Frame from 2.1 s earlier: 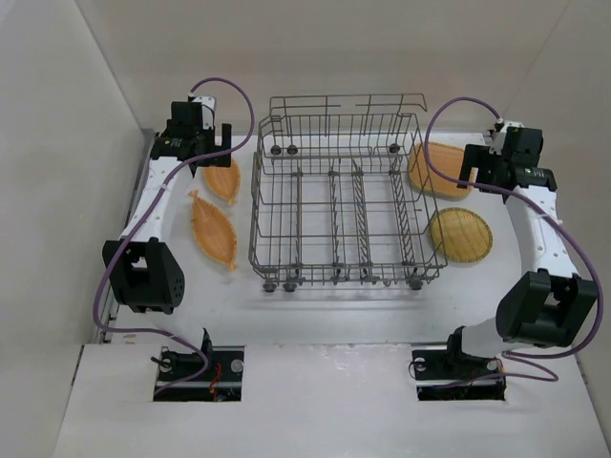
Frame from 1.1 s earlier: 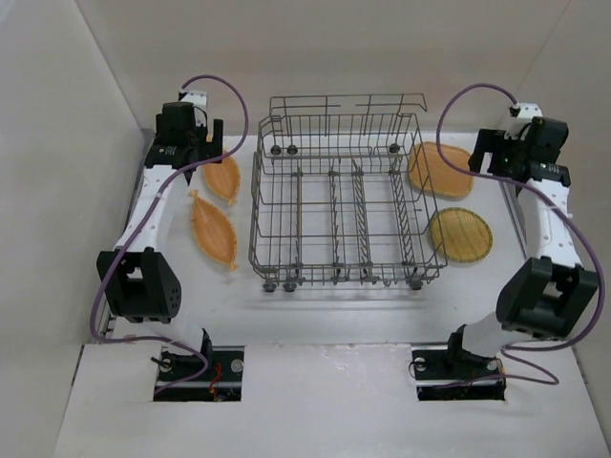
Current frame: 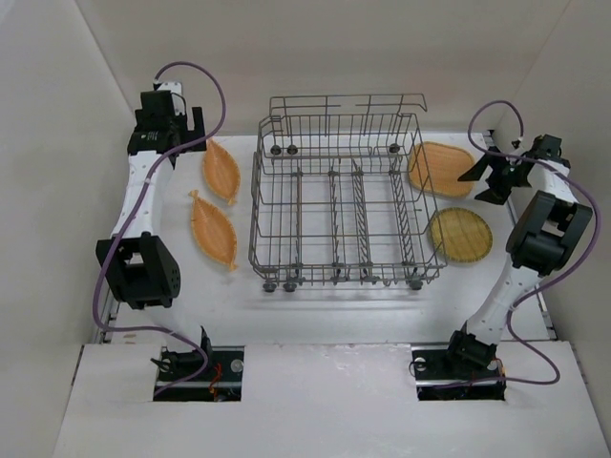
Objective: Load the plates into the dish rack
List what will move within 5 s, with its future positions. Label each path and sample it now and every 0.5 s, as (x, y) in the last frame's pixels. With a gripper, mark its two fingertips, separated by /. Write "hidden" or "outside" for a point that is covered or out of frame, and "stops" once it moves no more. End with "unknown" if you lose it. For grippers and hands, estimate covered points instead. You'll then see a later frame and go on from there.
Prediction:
orange rectangular woven plate: (441, 170) (441, 170) (441, 170) (437, 166) (431, 167) (455, 172) (474, 179) (471, 177) (468, 165) (464, 150) (421, 137)
robot's left gripper: (161, 143)/(198, 142) (163, 138)/(200, 136) (164, 139)/(201, 137) (162, 137)/(199, 136) (163, 136)/(200, 135) (171, 139)/(207, 137) (179, 141)/(214, 139) (186, 147)/(220, 144) (193, 149)/(227, 147) (198, 158)/(230, 155) (189, 167)/(223, 163)
robot's right gripper: (459, 180)/(475, 197) (467, 183)/(478, 203) (461, 178)/(471, 199) (454, 183)/(457, 191) (451, 189)/(452, 191) (475, 183)/(477, 185) (497, 178)/(499, 181) (493, 170)/(496, 171) (513, 157)/(518, 158) (491, 121)/(496, 120) (422, 110)/(425, 106)

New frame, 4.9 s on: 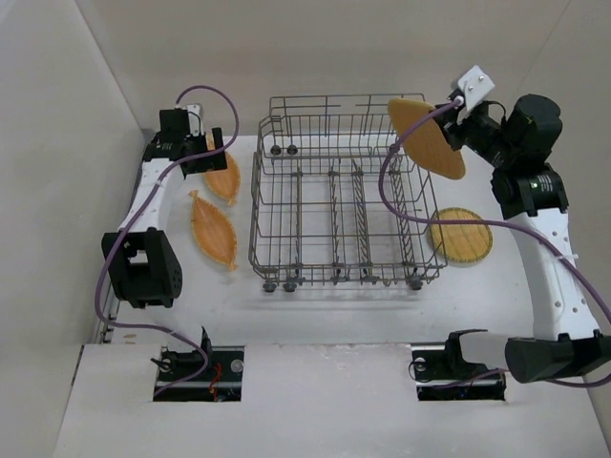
orange rectangular woven plate: (426, 138) (395, 132) (375, 133) (375, 138) (382, 151) (382, 158) (380, 165) (379, 171) (379, 172) (378, 168) (378, 165)
robot's left gripper: (191, 168)/(225, 164) (185, 171)/(219, 165) (184, 172)/(218, 166) (182, 172)/(216, 165) (183, 170)/(217, 164) (184, 167)/(218, 161) (183, 164)/(217, 157) stops
robot's right gripper: (430, 109)/(434, 106) (392, 115)/(394, 110) (381, 120)/(382, 115) (380, 124)/(381, 120) (385, 137)/(386, 132) (383, 142)/(384, 137) (380, 149)/(380, 145) (377, 156)/(377, 152) (377, 156)/(377, 151) (378, 156)/(378, 151) (383, 149)/(383, 144)

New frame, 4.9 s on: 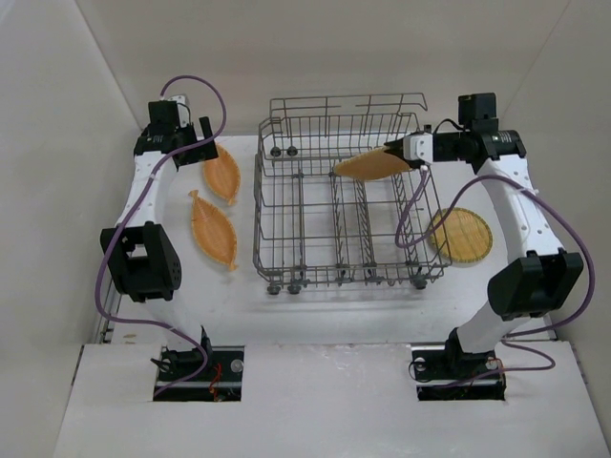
orange rectangular woven plate: (377, 163) (381, 169) (384, 175) stops
round yellow woven plate: (461, 235) (461, 235) (461, 235) (461, 235) (461, 235) (461, 235) (461, 235) (461, 235) (460, 235) (451, 233) (467, 209)
robot's left gripper: (181, 160)/(214, 153) (179, 161)/(212, 153) (170, 157)/(203, 148) (175, 154)/(208, 146) (190, 162)/(223, 155) (204, 160)/(237, 155) (190, 153)/(224, 148) (184, 143)/(218, 138) (196, 140)/(230, 139) (187, 136)/(222, 133) (187, 140)/(222, 136)
robot's right gripper: (383, 150)/(383, 145) (381, 151)/(380, 146) (384, 162)/(383, 157) (388, 170)/(386, 133) (419, 129)/(440, 102) (479, 225)/(501, 235) (493, 232)/(504, 248) (497, 229)/(515, 242) (482, 239)/(495, 246) (475, 240)/(476, 241) (496, 210)/(498, 211)

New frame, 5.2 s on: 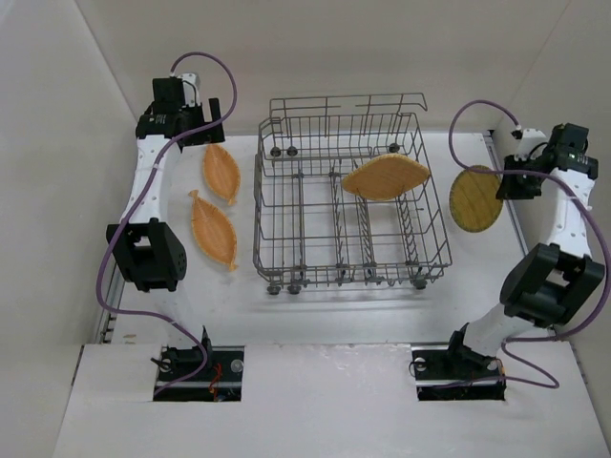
round yellow woven plate: (476, 198) (477, 194) (453, 182) (398, 185) (385, 203) (390, 217) (392, 221) stops
robot's left gripper: (188, 140)/(222, 136) (194, 149)/(227, 144) (198, 153)/(230, 148) (177, 165)/(210, 156) (167, 168)/(200, 158) (166, 162)/(199, 152) (168, 164)/(200, 154) (169, 195)/(198, 181) (181, 178)/(202, 162) (199, 169)/(215, 157) (201, 173)/(214, 162)
robot's right gripper: (497, 197)/(500, 197) (501, 193)/(504, 192) (458, 164)/(461, 161) (406, 181)/(406, 178) (390, 192)/(390, 189) (397, 207)/(397, 204) (390, 229)/(394, 197) (397, 169)/(418, 130) (394, 164)/(420, 129) (405, 133)/(434, 99) (407, 130)/(435, 96)

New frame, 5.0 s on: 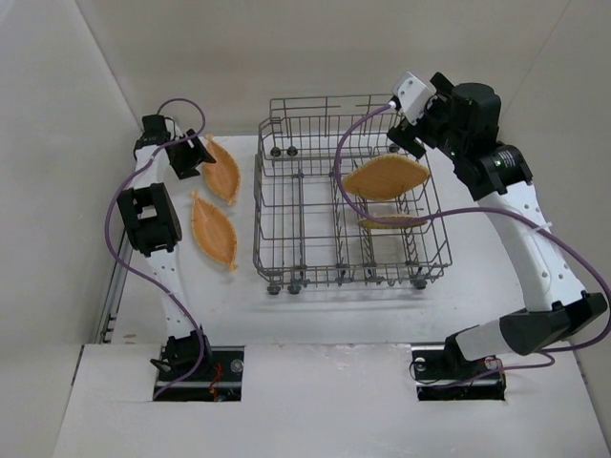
orange leaf-shaped woven plate: (221, 172) (208, 158) (195, 143) (218, 135) (297, 157) (314, 181) (325, 187) (331, 160) (326, 162) (323, 163) (314, 169)
robot's left gripper: (200, 172)/(214, 162) (209, 178)/(213, 175) (200, 169)/(202, 168) (162, 98)/(165, 97) (285, 134)/(286, 136) (296, 163)/(297, 166) (319, 173)/(319, 176) (324, 141)/(324, 144) (322, 146)/(322, 148) (323, 146)/(323, 148) (321, 156)/(321, 158)
robot's right gripper: (406, 129)/(435, 95) (411, 133)/(440, 100) (412, 138)/(441, 105) (428, 142)/(464, 116) (455, 143)/(499, 126) (456, 148)/(500, 133) (460, 154)/(503, 139) (462, 157)/(506, 143) (461, 159)/(503, 145) (459, 160)/(501, 146) (462, 155)/(504, 141)

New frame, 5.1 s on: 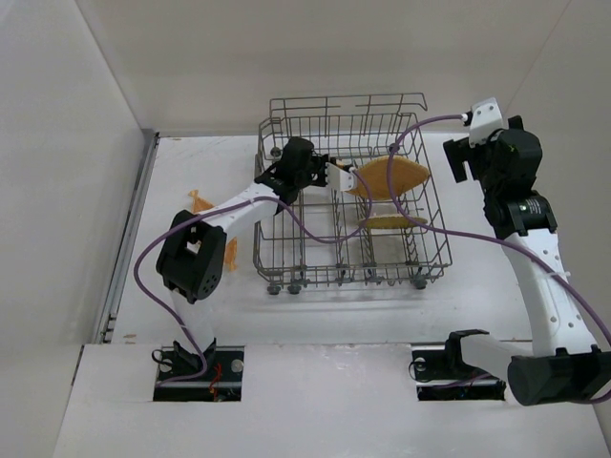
orange leaf-shaped woven plate: (214, 231) (214, 231) (214, 231) (214, 231) (214, 231) (214, 231) (214, 231) (214, 231) (207, 218) (191, 189) (176, 160)
robot's left gripper: (321, 159)/(321, 161) (320, 163)/(320, 166) (322, 171)/(323, 184) (321, 183)/(323, 212) (314, 151)/(323, 188) (187, 121)/(227, 141) (173, 249)/(194, 231) (196, 249)/(209, 232) (200, 235)/(205, 228) (196, 221)/(198, 219) (159, 159)/(162, 157)
robot's right gripper: (463, 154)/(505, 140) (464, 155)/(506, 140) (465, 155)/(506, 140) (466, 156)/(509, 140) (464, 159)/(506, 143) (448, 159)/(488, 140) (442, 151)/(481, 131) (444, 150)/(484, 130) (446, 155)/(485, 136) (472, 198)/(510, 188) (502, 223)/(544, 225)

